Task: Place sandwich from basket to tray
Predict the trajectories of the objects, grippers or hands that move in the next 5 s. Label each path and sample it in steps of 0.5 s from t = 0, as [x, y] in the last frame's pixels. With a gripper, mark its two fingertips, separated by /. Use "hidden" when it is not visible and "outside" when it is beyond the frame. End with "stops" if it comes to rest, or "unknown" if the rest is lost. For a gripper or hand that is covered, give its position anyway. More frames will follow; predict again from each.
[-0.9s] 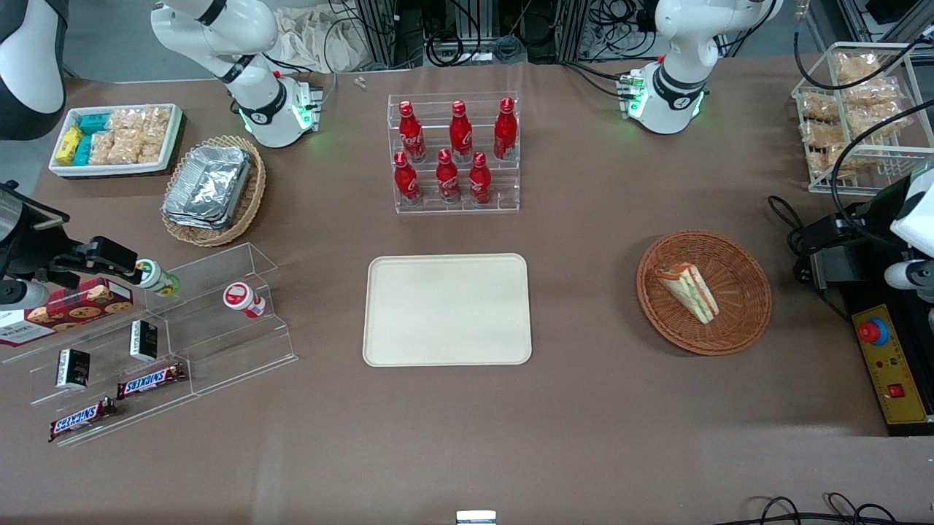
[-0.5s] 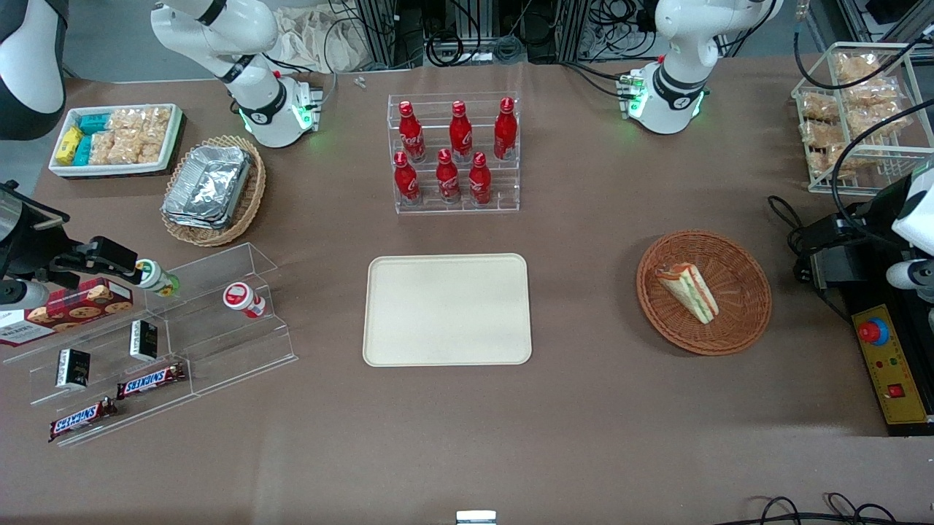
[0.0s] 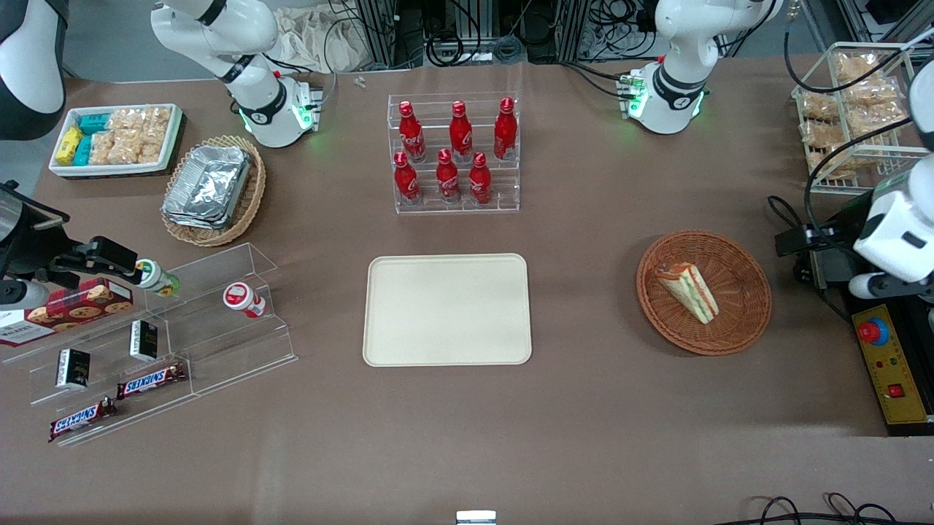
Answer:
wrapped triangular sandwich: [689, 292] [689, 292] [689, 292] [689, 292] [690, 291] [694, 289] [737, 274] [725, 271] [637, 281] [556, 294] [530, 303]
gripper: [779, 253]/[836, 245] [725, 270]/[770, 258] [701, 283]/[735, 265] [687, 295]/[718, 275] [681, 296]/[705, 278] [692, 293]/[699, 287] [737, 275]/[743, 271] [739, 269]/[746, 267] [632, 268]/[639, 268] [548, 279]/[555, 280] [524, 293]/[530, 293]

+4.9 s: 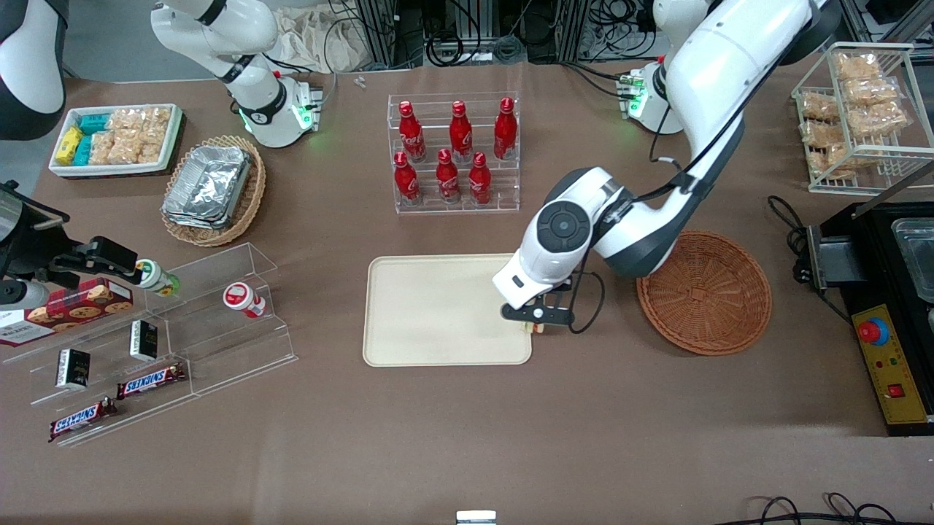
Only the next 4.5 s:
wrapped triangular sandwich: [533, 302] [515, 306] stops
gripper: [528, 292]/[534, 292] [511, 300]/[517, 300] [507, 304]/[514, 305] [496, 308]/[529, 307] [546, 296]/[591, 293] [635, 295]/[685, 291] [710, 288]/[766, 285] [736, 290]/[793, 289] [763, 286]/[823, 287] [782, 286]/[845, 287]

